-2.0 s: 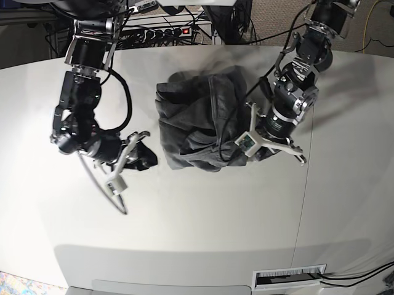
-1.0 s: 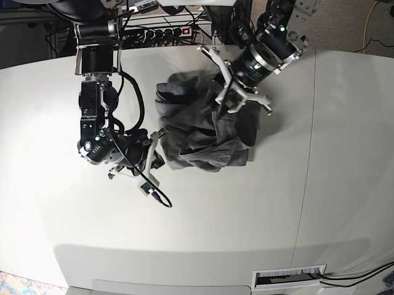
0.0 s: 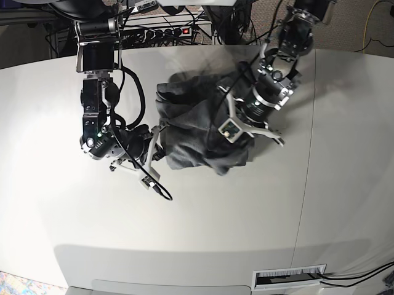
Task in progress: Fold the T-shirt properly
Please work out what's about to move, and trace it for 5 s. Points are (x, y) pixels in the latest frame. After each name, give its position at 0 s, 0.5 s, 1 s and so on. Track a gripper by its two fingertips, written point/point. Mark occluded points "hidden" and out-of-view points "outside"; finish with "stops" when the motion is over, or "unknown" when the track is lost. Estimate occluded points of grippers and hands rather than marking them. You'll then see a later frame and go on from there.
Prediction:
grey T-shirt: (207, 123) (218, 125) (218, 125) (218, 125) (218, 125) (218, 125) (214, 124) (210, 121) (206, 117) (203, 112) (228, 137)
robot's left gripper: (228, 144)/(227, 144) (254, 142)/(253, 141) (207, 123)/(196, 109) (215, 121)/(202, 108) (198, 114)/(188, 101) (206, 118)/(199, 111) (185, 116)/(185, 115) (184, 105)/(183, 105) (178, 82)/(178, 81) (180, 84)/(178, 77) (212, 90)/(210, 83)
robot's right gripper: (158, 149)/(157, 149) (160, 139)/(160, 139) (160, 143)/(159, 143) (159, 146)/(159, 146) (159, 146)/(159, 146) (160, 146)/(159, 146) (155, 149)/(154, 149) (150, 159)/(149, 159) (152, 156)/(151, 156) (166, 157)/(165, 157) (163, 165)/(162, 166)

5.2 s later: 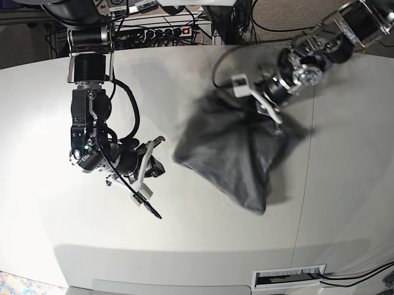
grey T-shirt: (238, 146) (258, 150) (259, 149) (262, 154) (262, 155) (264, 159) (270, 160) (270, 160) (270, 160) (280, 170) (303, 176)
robot's left gripper: (241, 112)/(240, 105) (281, 133)/(281, 127) (282, 151)/(278, 144) (278, 138)/(273, 132) (297, 142)/(291, 133) (290, 160)/(289, 160) (318, 158)/(309, 148) (313, 166)/(313, 166) (263, 151)/(262, 151) (266, 162)/(265, 162) (293, 169)/(292, 169)
robot's right gripper: (158, 164)/(158, 165) (157, 164)/(157, 165) (155, 164)/(154, 165) (152, 164)/(152, 164) (154, 165)/(153, 165) (155, 157)/(155, 157) (156, 158)/(156, 159) (157, 159)/(156, 160) (157, 159)/(157, 159) (155, 150)/(155, 150) (155, 150)/(155, 150)

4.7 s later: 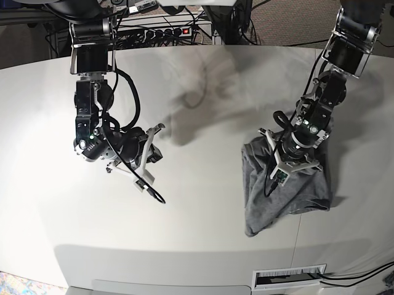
grey T-shirt: (287, 176) (313, 176) (309, 170) (305, 165) stops
robot's left gripper: (275, 169)/(275, 168) (303, 167)/(302, 167) (272, 169)/(272, 169) (271, 142)/(270, 141) (316, 128)/(315, 128) (338, 100)/(338, 100) (351, 69)/(350, 69) (339, 23)/(338, 23) outside outside outside
robot's right gripper: (155, 150)/(155, 150) (155, 151)/(155, 151) (155, 151)/(155, 151) (140, 156)/(139, 156) (103, 123)/(102, 123) (92, 95)/(92, 95) (93, 56)/(93, 56) (95, 10)/(95, 10) outside outside outside

